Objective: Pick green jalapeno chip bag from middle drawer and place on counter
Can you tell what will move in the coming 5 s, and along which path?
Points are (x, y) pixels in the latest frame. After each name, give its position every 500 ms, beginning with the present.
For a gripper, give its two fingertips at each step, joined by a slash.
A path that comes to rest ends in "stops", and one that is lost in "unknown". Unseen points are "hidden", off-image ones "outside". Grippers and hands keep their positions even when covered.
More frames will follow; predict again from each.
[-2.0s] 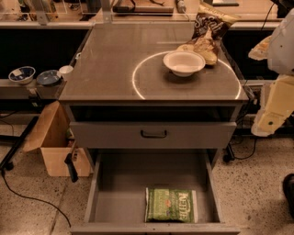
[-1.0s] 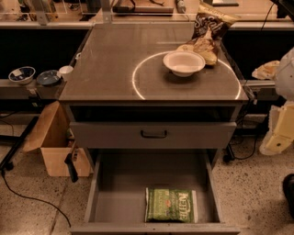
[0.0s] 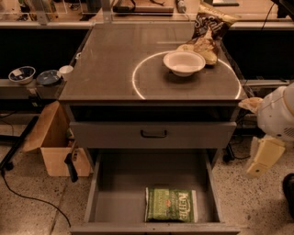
robot gripper: (249, 175)/(239, 105) (234, 180)/(226, 115) (219, 185)/(214, 125) (215, 188)/(211, 130) (209, 190)/(208, 134) (208, 193)/(209, 136) (206, 196)/(207, 142) (203, 199)/(204, 149) (197, 201)/(200, 155) (190, 203)/(195, 159) (184, 204)/(189, 162)

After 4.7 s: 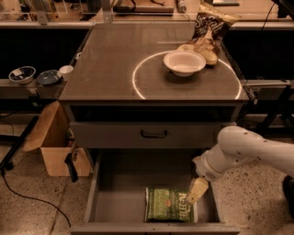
robot gripper: (188, 203)/(193, 160) (184, 204)/(189, 163) (185, 205)/(190, 163) (183, 208)/(189, 167) (181, 211)/(188, 172) (181, 213)/(188, 176) (179, 215)/(187, 180) (178, 217)/(185, 186) (178, 218)/(183, 191) (178, 219)/(182, 193) (178, 221)/(180, 197)

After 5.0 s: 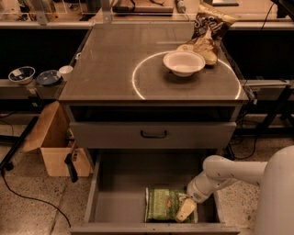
green jalapeno chip bag: (171, 206) (171, 206) (169, 206) (167, 209) (170, 209) (172, 208) (176, 205) (179, 200) (181, 193) (181, 184) (184, 177)
robot gripper: (178, 221)/(180, 197) (178, 218)/(180, 197) (179, 210)/(179, 198) (179, 210)/(178, 204) (180, 207)/(178, 201) (182, 204)/(180, 199) (186, 201)/(184, 197) (185, 196)/(184, 193) (184, 190)/(183, 187) (184, 182)/(183, 179) (188, 174)/(186, 170)

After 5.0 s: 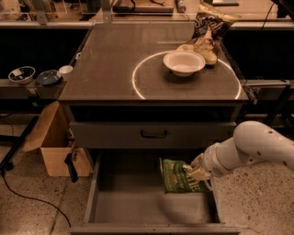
green jalapeno chip bag: (184, 177) (186, 168) (189, 160) (191, 157) (197, 144) (204, 128) (208, 116) (203, 109) (194, 101) (185, 92) (179, 83)
robot gripper: (188, 174)/(186, 170) (190, 165)/(188, 161) (192, 157)/(191, 153) (195, 153)/(193, 149) (201, 139)/(201, 134) (210, 121)/(209, 116) (217, 106)/(216, 101) (213, 98)/(213, 92) (203, 89)/(203, 84) (192, 78)/(192, 73) (185, 68)/(185, 63)

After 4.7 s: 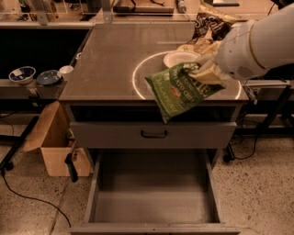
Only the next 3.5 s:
green jalapeno chip bag: (183, 90) (177, 79) (174, 74) (171, 72) (168, 70) stops
robot gripper: (189, 75)/(190, 70) (183, 64)/(182, 59) (178, 58)/(178, 53) (173, 54)/(174, 50) (169, 50)/(170, 46) (169, 50)/(170, 46) stops

